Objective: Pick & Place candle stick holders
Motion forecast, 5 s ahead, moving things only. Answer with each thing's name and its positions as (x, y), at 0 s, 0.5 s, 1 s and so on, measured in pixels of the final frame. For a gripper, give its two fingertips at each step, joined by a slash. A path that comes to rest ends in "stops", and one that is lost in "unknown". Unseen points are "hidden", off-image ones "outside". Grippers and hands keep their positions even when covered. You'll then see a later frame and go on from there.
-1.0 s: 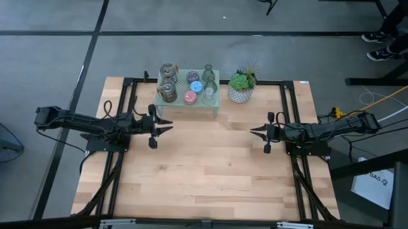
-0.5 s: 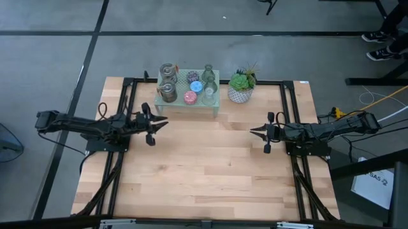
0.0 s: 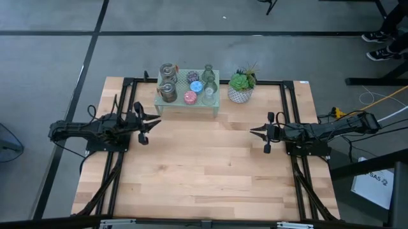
robot's left gripper: (160, 117)/(161, 121) (162, 125)/(162, 129) stops

